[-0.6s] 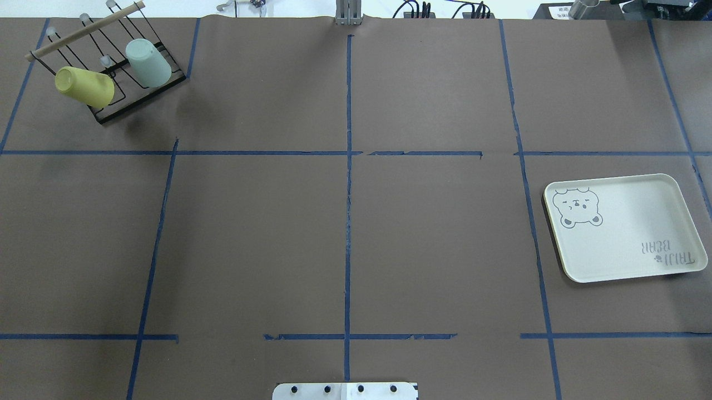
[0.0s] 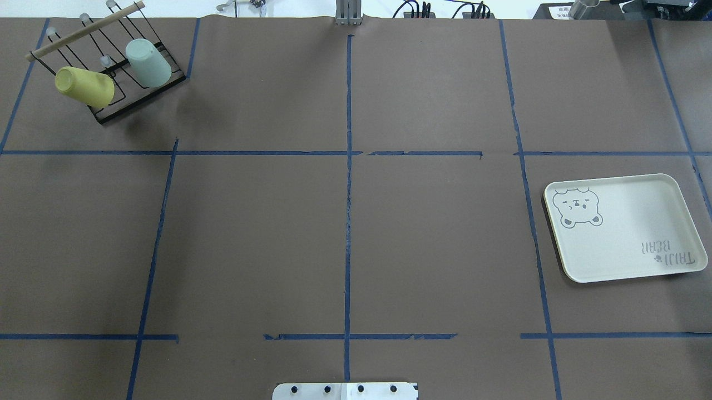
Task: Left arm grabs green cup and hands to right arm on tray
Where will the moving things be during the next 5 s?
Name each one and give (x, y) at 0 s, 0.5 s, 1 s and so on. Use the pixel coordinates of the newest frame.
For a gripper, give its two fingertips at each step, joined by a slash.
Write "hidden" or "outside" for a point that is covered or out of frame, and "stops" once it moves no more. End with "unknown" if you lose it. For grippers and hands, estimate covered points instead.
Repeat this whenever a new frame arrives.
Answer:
robot's left gripper: outside outside outside outside/(16, 111) (62, 67)/(110, 62) (94, 50)/(141, 41) (113, 45)/(158, 36) (120, 47)/(163, 41) (121, 54)/(164, 49) (121, 57)/(161, 54) (128, 55)/(158, 52)

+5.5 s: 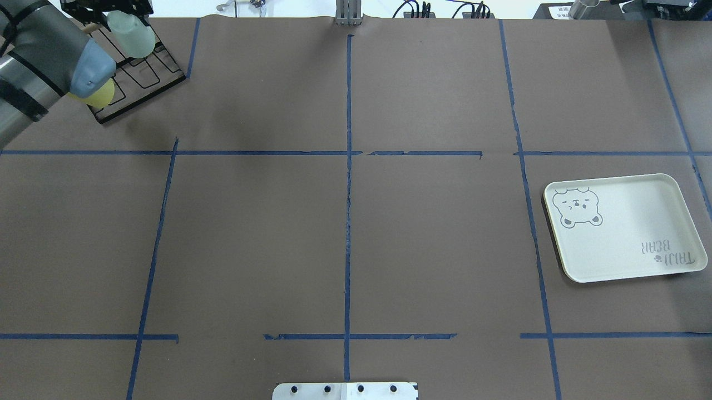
pale green cup: (131, 33) (122, 26) (173, 56) (228, 85) (282, 112) (323, 131) (328, 126) (312, 123) (296, 121) (312, 147) (323, 165)
robot's left gripper: (114, 29)/(146, 25) (100, 18)/(135, 12) (155, 55)/(189, 43) (246, 118)/(276, 100) (292, 141)/(317, 115) (312, 140)/(332, 107) (318, 142)/(328, 102) (299, 147)/(298, 99) (300, 148)/(296, 97) (315, 174)/(312, 121) (326, 194)/(325, 141)
robot's right gripper: outside outside (690, 190)/outside (587, 166)/(620, 160) (469, 159)/(510, 163) (393, 170)/(430, 195) (399, 158)/(419, 196) (401, 140)/(415, 183) (376, 134)/(388, 180) (362, 121)/(374, 170) (354, 132)/(367, 179)

